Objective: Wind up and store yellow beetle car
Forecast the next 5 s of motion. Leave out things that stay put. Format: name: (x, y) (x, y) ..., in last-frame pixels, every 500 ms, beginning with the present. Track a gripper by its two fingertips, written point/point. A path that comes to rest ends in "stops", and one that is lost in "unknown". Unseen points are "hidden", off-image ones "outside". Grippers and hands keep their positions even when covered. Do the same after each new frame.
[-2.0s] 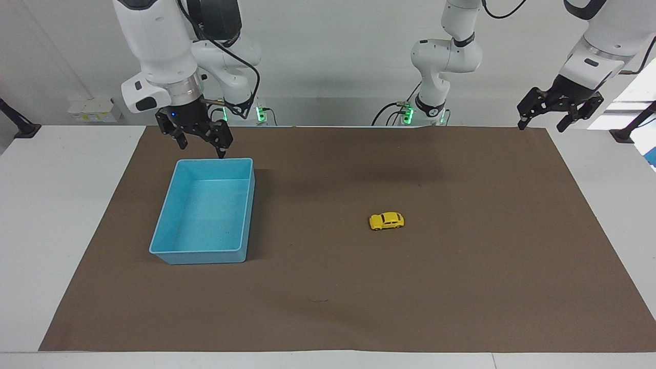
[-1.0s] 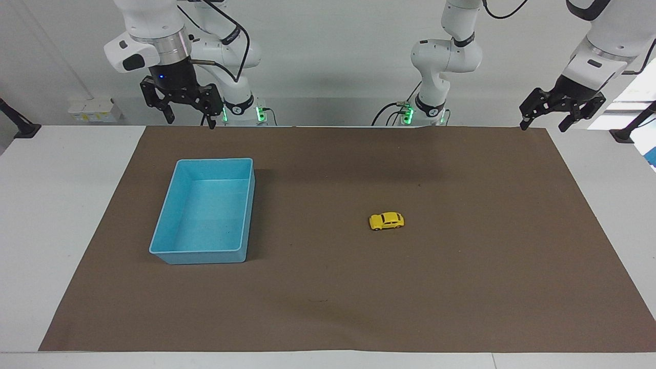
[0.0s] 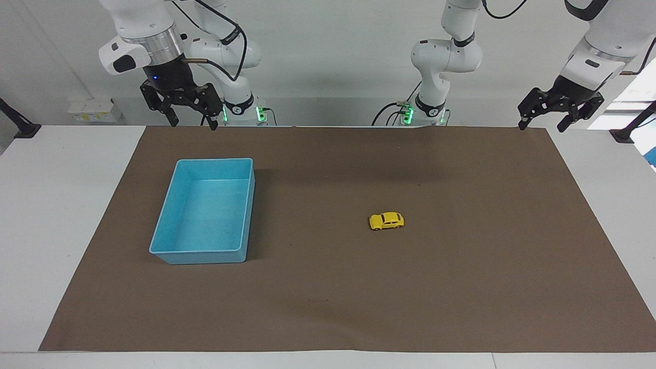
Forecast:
yellow beetle toy car: (386, 220) (386, 220) (386, 220) (386, 220) (386, 220) (386, 220) (386, 220) (386, 220) (387, 220) (396, 220) (418, 222)
robot's left gripper: (524, 127)/(560, 128) (519, 126)/(556, 131) (503, 125)/(540, 137) (488, 135)/(520, 155) (472, 160)/(494, 185) (426, 193)/(440, 219) (395, 204)/(403, 228) (385, 206)/(393, 229) (383, 213)/(387, 223) (394, 214)/(397, 224) (415, 216)/(419, 226)
robot's right gripper: (177, 124)/(214, 128) (168, 127)/(204, 131) (128, 125)/(167, 126) (127, 119)/(167, 119) (144, 119)/(184, 119) stops

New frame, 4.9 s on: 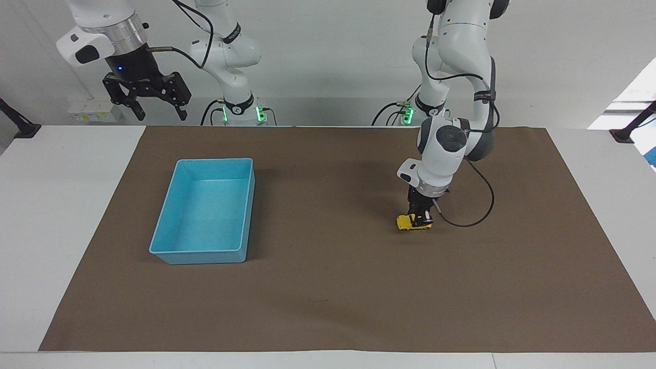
yellow beetle toy car: (414, 221) (433, 225) (426, 226) (364, 228) (292, 233) (269, 234) stops
robot's left gripper: (411, 215)/(414, 225) (433, 219)/(437, 229) (438, 213)/(445, 232) (456, 203)/(481, 224) (494, 192)/(530, 200) (505, 167)/(541, 170) (509, 153)/(545, 155) (508, 151)/(543, 153) (508, 148)/(544, 150) (506, 148)/(542, 150) (509, 144)/(545, 144)
robot's right gripper: (144, 117)/(183, 118) (144, 117)/(183, 118) (144, 117)/(183, 118) (144, 117)/(183, 118) (144, 117)/(183, 118) (144, 117)/(183, 117) (170, 112)/(210, 107) (186, 121)/(221, 104) (210, 136)/(232, 112) (234, 158)/(248, 133) (251, 186)/(261, 161)

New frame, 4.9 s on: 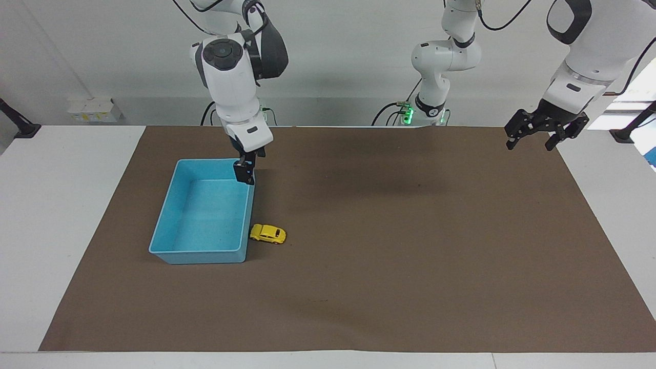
yellow beetle toy car: (268, 234) (268, 234) (268, 234) (268, 234) (268, 230) (280, 223) (274, 210) (240, 204) (212, 200) (217, 204) (218, 207)
robot's left gripper: (512, 147)/(548, 147) (507, 137)/(541, 135) stops
robot's right gripper: (250, 182)/(261, 157) (252, 202)/(258, 177) (259, 221)/(263, 197) (265, 237)/(268, 213) (267, 237)/(269, 220) (280, 229)/(282, 217) (272, 215)/(275, 202) (228, 203)/(233, 190) (210, 205)/(215, 193) (216, 211)/(220, 199) (217, 212)/(220, 200)

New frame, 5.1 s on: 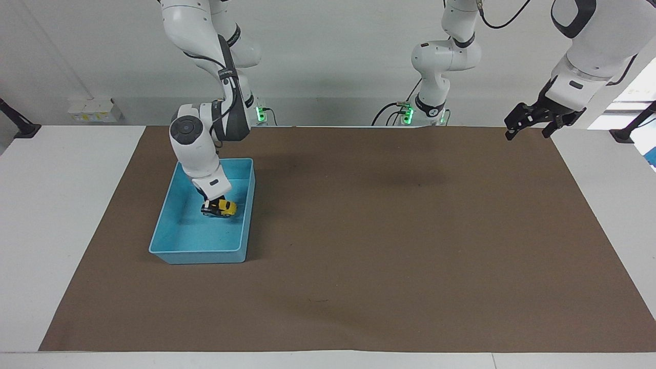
robot's right gripper: (218, 213)/(221, 202) (218, 214)/(222, 203) (216, 219)/(224, 195) (211, 217)/(219, 192) (200, 210)/(211, 184) (184, 189)/(205, 164) (167, 159)/(201, 141) (165, 142)/(204, 134) (160, 133)/(198, 128) (158, 132)/(196, 127) (150, 121)/(190, 117)

